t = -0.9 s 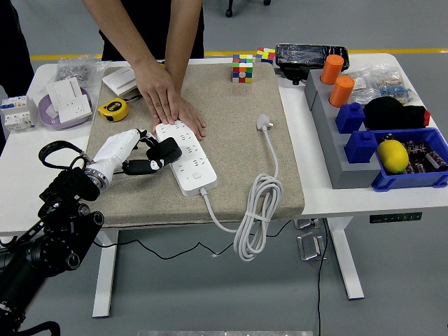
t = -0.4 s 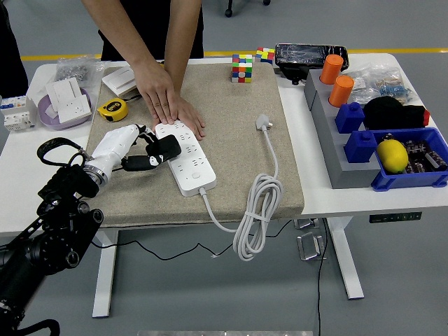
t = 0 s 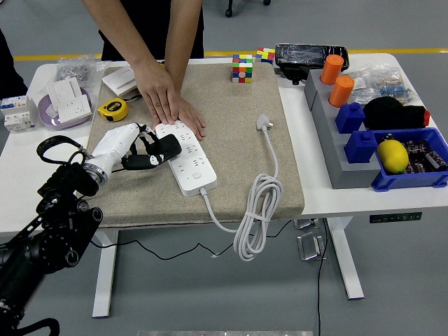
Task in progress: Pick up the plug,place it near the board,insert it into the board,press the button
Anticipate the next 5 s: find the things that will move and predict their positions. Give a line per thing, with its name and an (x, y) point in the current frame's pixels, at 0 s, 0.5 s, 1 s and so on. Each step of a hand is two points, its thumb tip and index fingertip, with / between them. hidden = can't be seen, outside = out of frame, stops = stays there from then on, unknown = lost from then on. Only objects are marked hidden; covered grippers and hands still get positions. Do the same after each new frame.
black power adapter plug: (164, 148) (149, 129) (118, 141) (125, 162) (129, 173) stops
black and white robot hand: (165, 157)/(155, 138) (148, 139)/(139, 120) (117, 150)/(108, 134) (126, 169)/(116, 154) (133, 163)/(120, 146) (112, 119)/(103, 107) (58, 84)/(73, 80) (19, 90)/(56, 89) (28, 106)/(66, 107) (35, 115)/(71, 117) (35, 107)/(71, 109)
human hand on the left: (174, 102)/(175, 119) (174, 102)/(174, 119) (174, 102)/(174, 119) (174, 102)/(174, 119) (174, 102)/(174, 119) (173, 101)/(174, 118) (160, 70)/(163, 85) (140, 55)/(142, 69) (135, 127)/(129, 141) (131, 156)/(121, 171) (135, 138)/(127, 149)

